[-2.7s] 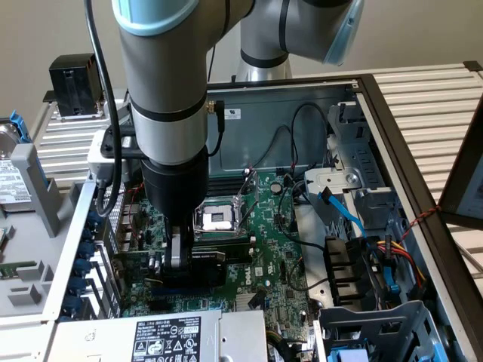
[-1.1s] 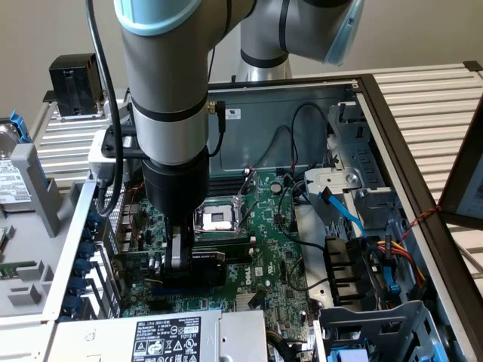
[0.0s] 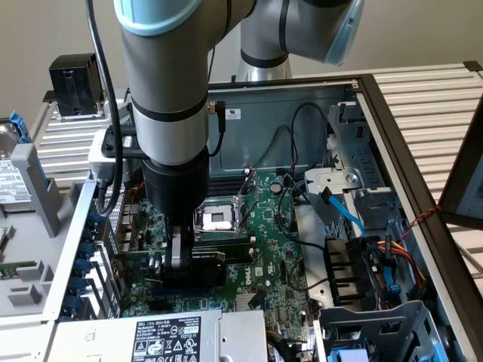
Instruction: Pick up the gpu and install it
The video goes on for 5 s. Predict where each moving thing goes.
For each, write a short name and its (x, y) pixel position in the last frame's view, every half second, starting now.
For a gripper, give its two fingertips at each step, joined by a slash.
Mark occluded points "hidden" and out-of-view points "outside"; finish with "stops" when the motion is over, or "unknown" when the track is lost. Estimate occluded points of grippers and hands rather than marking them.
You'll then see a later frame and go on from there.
black graphics card: (169, 270) (169, 270) (169, 270) (169, 270) (169, 270) (169, 270) (169, 270) (169, 270) (169, 268) (169, 264) (170, 259)
gripper: (180, 275)/(180, 262) (180, 275)/(180, 262) (180, 275)/(180, 262) (179, 275)/(180, 262) (179, 275)/(180, 262) (179, 275)/(180, 262) (179, 275)/(180, 262) (179, 275)/(180, 262) (178, 273)/(179, 260) (178, 267)/(178, 255) (179, 261)/(180, 248)

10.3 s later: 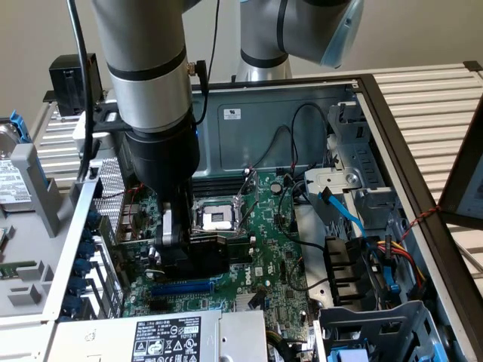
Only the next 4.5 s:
gripper: (175, 259)/(177, 246) (174, 260)/(176, 247) (173, 261)/(175, 248) (173, 262)/(174, 249) (172, 263)/(174, 250) (172, 264)/(173, 251) (172, 265)/(173, 252) stops

